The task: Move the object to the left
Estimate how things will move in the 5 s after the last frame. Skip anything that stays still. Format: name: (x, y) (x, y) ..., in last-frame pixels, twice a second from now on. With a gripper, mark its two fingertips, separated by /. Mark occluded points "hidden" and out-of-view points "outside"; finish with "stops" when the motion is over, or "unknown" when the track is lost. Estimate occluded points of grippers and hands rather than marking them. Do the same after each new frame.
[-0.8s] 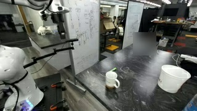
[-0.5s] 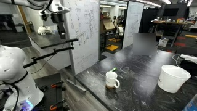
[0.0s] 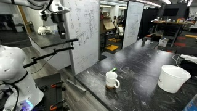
green marker: (112, 70) (112, 70) (112, 70) (112, 70) (112, 70) (112, 70) (112, 70) (111, 70) (109, 68) (99, 66) (98, 67)
robot gripper: (62, 39)/(64, 38) (77, 43)/(82, 44) (90, 52)/(97, 54) (97, 58)/(104, 61) (100, 64)/(107, 68) (104, 66)/(111, 70) (108, 68)/(114, 71) (109, 69)/(114, 71) (108, 68)/(110, 70) (99, 66)/(100, 67) (97, 66)/(100, 68)

